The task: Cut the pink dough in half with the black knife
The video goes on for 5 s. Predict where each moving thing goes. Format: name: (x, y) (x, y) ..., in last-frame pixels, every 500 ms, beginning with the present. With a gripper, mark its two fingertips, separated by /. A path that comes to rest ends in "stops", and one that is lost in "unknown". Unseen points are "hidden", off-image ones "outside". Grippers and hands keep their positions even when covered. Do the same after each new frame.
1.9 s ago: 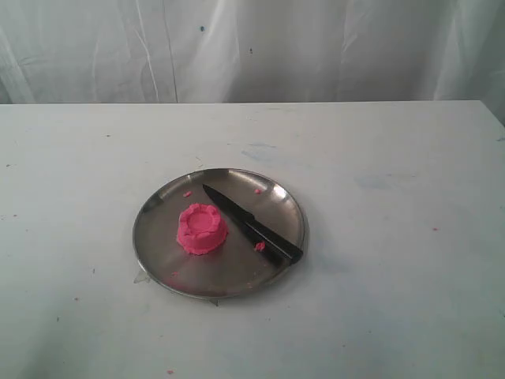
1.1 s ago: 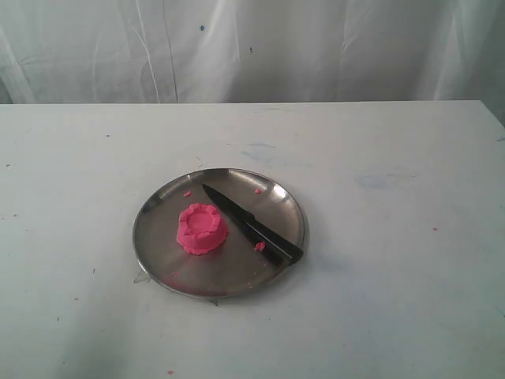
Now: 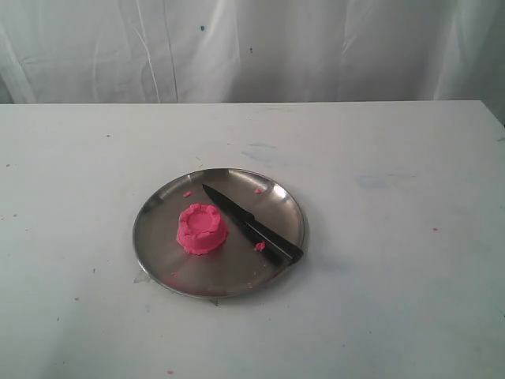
black knife: (253, 223) (253, 223) (253, 223) (253, 223) (253, 223) (253, 223) (253, 223) (253, 223) (254, 222) (252, 220) (287, 209)
robot's right gripper: outside outside outside (353, 119)/(353, 119) (390, 181)/(390, 181) (290, 207)/(290, 207) (276, 247)/(292, 229) (269, 245)/(285, 228) (267, 240)/(280, 217) (272, 245)/(281, 229) (306, 234)/(314, 219)

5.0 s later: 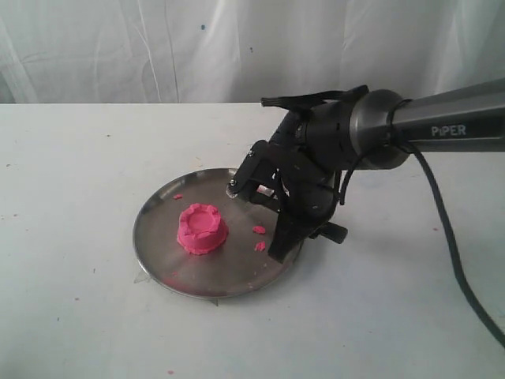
black knife: (287, 209) (278, 240) (277, 243) (275, 245) (271, 244) (268, 243) (268, 243) (268, 243) (277, 234) (299, 211) (289, 205)
pink dough: (202, 229) (202, 229) (202, 229) (202, 229) (202, 229) (202, 229) (202, 229) (202, 229) (200, 231) (194, 237) (191, 241)
robot's right gripper: (306, 234)/(314, 219) (296, 264)/(305, 250) (293, 263)/(302, 249) (292, 267)/(305, 245) (302, 228)/(316, 195) (320, 282)/(326, 252) (307, 288)/(316, 246) (312, 284)/(322, 245) (321, 269)/(324, 251) (343, 229)/(346, 215) (326, 246)/(336, 238)

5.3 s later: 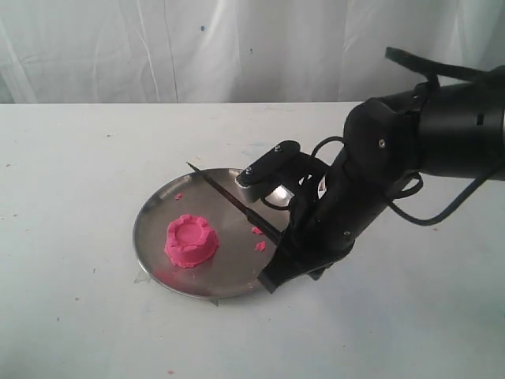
black knife: (254, 219) (251, 214) (255, 154) (266, 158) (262, 167) (258, 167) (256, 167) (254, 174) (245, 194) (227, 221) (221, 228)
robot's left gripper: outside outside outside outside outside outside outside outside (109, 245)/(111, 247) (135, 178)/(137, 180) (73, 162)/(76, 163)
robot's right gripper: (290, 272)/(300, 262) (283, 267)/(293, 257) (271, 90)/(284, 80) (305, 222)/(315, 213) (298, 214)/(308, 206) (287, 218)/(297, 210) (286, 218)/(296, 210) (285, 220)/(296, 212) (274, 242)/(284, 233) (270, 263)/(277, 252) (265, 267)/(272, 256)

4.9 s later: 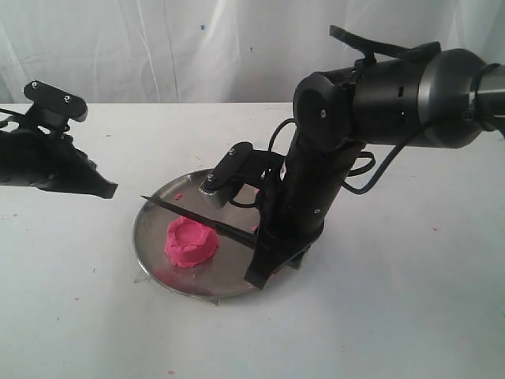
black knife: (221, 229) (220, 228) (221, 231) (225, 241) stops
robot's left gripper: (93, 168)/(96, 168) (137, 174)/(139, 175) (148, 218)/(150, 217) (174, 174)/(175, 175) (176, 183)/(178, 183) (175, 184)/(177, 185) (172, 202)/(174, 203) (172, 202)/(174, 203) (173, 206)/(174, 207) (173, 211)/(174, 212) (170, 192)/(172, 193)
robot's right gripper: (266, 269)/(273, 258) (265, 267)/(272, 256) (265, 271)/(272, 260) (266, 280)/(274, 269) (266, 276)/(272, 265) (266, 276)/(273, 265) (265, 275)/(272, 264) (266, 280)/(272, 269) stops

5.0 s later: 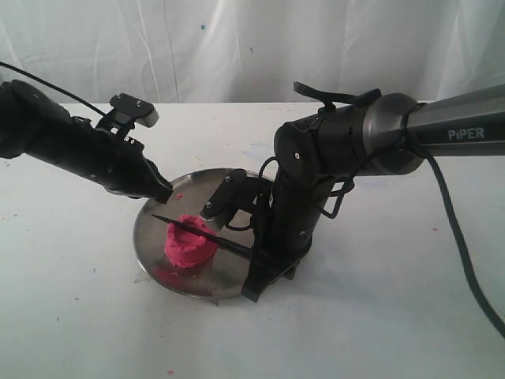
robot's left gripper: (170, 192)/(172, 193) (167, 210)/(169, 211) (173, 204)/(175, 205) (170, 212)/(172, 213) (177, 207)/(178, 207) (174, 205)/(176, 205) (159, 208)/(161, 208) (160, 212)/(162, 213) (155, 218)/(157, 219) (158, 185)/(160, 186) (145, 185)/(147, 186)
robot's right gripper: (265, 280)/(272, 269) (265, 280)/(272, 269) (264, 284)/(271, 273) (260, 289)/(267, 278) (260, 290)/(267, 279) (256, 291)/(264, 281) stops

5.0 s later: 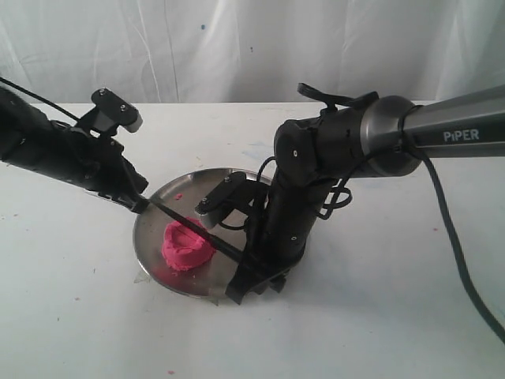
black knife: (216, 242) (213, 242) (214, 244) (214, 244) (209, 248) (209, 250) (210, 249) (214, 246) (217, 243) stops
robot's left gripper: (145, 185)/(147, 186) (127, 181)/(129, 181) (138, 179)/(140, 179) (168, 187)/(170, 187) (167, 203)/(169, 204) (171, 214)/(173, 214) (171, 224)/(172, 224) (171, 225)/(173, 225) (175, 228)/(177, 228) stops
robot's right gripper: (253, 290)/(261, 280) (248, 291)/(257, 282) (248, 294)/(257, 284) (248, 293)/(257, 284) (243, 298)/(252, 289) (242, 297)/(251, 288) (250, 288)/(258, 278) (255, 264)/(260, 252) (266, 268)/(270, 256) (260, 262)/(267, 246) (254, 255)/(261, 241)

